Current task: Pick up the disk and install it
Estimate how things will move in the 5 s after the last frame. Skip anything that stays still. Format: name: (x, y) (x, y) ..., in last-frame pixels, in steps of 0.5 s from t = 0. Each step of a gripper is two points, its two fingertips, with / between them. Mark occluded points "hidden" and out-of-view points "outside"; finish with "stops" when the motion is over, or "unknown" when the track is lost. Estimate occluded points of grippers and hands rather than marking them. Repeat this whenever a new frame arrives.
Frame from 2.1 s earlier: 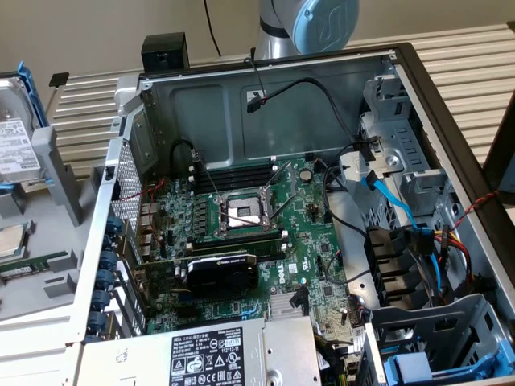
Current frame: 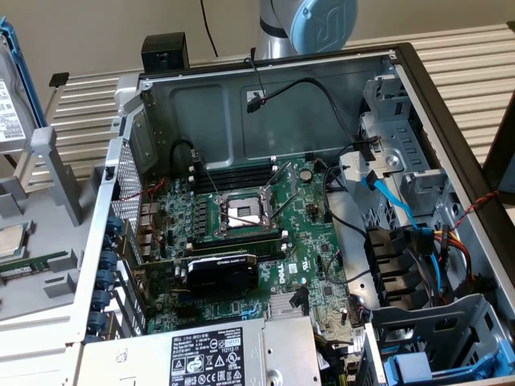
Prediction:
hard disk in blue caddy: (10, 92) (9, 88) (9, 83) (8, 78) (8, 72) (8, 66) (9, 60) (10, 52) (11, 47) (12, 44) (16, 40)

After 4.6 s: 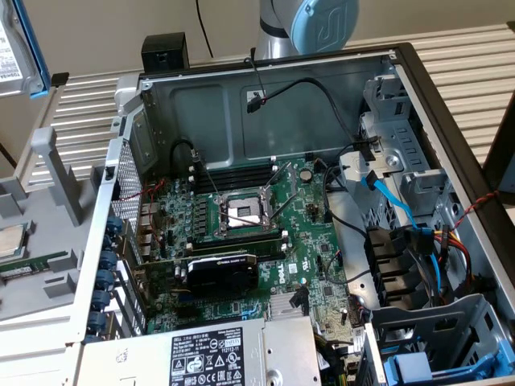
hard disk in blue caddy: (12, 43) (17, 40) (22, 36) (27, 32) (32, 28) (44, 24) (55, 19) (63, 18) (66, 19) (70, 21) (74, 22)

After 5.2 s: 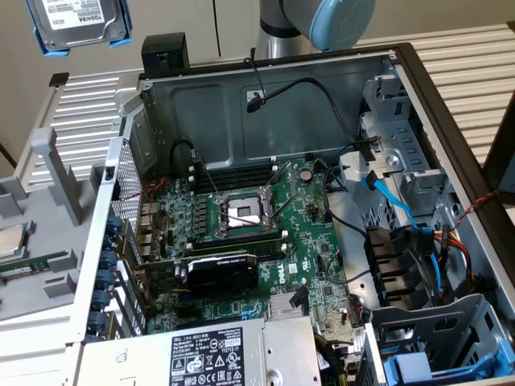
hard disk in blue caddy: (78, 23) (92, 22) (108, 22) (123, 22) (137, 22) (153, 22) (168, 22) (177, 23) (186, 24) (194, 26) (197, 29)

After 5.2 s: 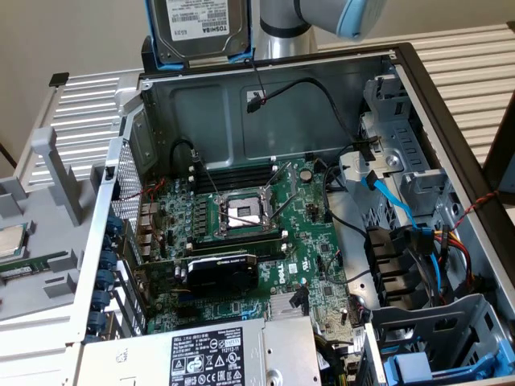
hard disk in blue caddy: (199, 30) (214, 31) (230, 32) (245, 34) (256, 35) (266, 37) (276, 39) (287, 41) (298, 43) (310, 44) (321, 46)

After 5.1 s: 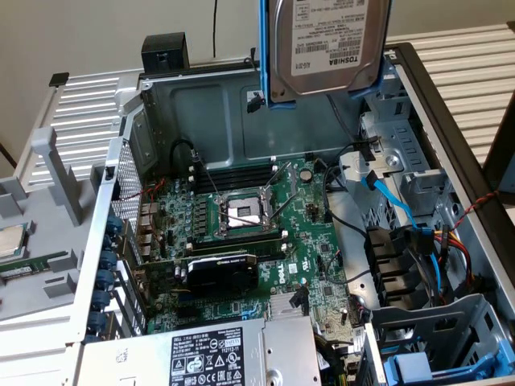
hard disk in blue caddy: (323, 47) (337, 49) (351, 52) (362, 54) (372, 54) (383, 52) (391, 51) (399, 51) (409, 54) (419, 57) (431, 62)

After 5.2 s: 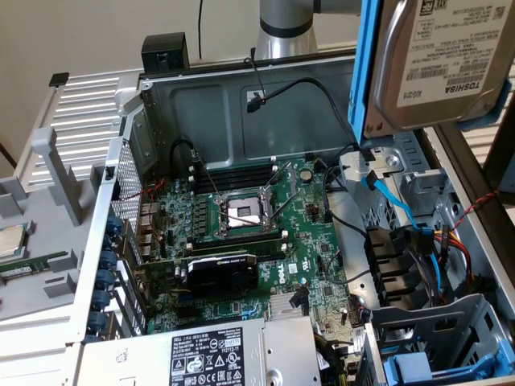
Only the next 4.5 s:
hard disk in blue caddy: (436, 64) (447, 70) (459, 74) (466, 78) (470, 82) (471, 89) (473, 97) (474, 105) (476, 113) (478, 121)
black robot gripper: outside outside outside outside outside (488, 18)/(476, 6) (489, 28)/(477, 16) (491, 46)/(479, 32) (493, 64)/(480, 48) (495, 82)/(482, 64)

